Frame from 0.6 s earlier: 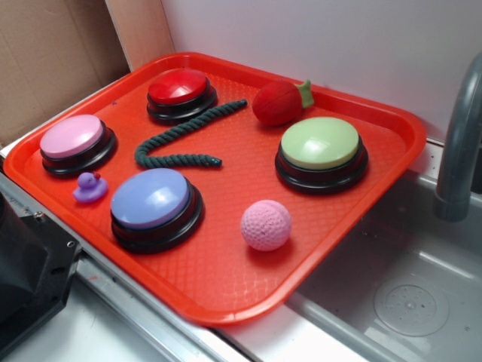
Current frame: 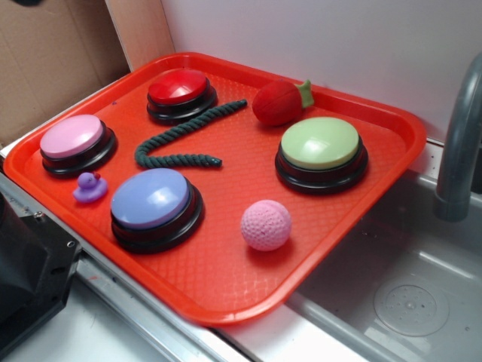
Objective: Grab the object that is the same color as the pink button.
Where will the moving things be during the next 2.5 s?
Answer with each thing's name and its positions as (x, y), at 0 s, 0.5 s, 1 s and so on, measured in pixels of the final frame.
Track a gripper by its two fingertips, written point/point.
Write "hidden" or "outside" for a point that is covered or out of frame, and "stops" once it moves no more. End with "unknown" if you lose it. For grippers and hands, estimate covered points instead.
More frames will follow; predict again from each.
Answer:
pink dimpled ball: (266, 225) (266, 225) (266, 225) (265, 224) (261, 223) (232, 186)
robot's right gripper: outside/(45, 5) (193, 41)/(192, 92) (286, 161)/(264, 221) (295, 214)/(272, 273) (278, 225)/(263, 267) (248, 197)/(244, 231)

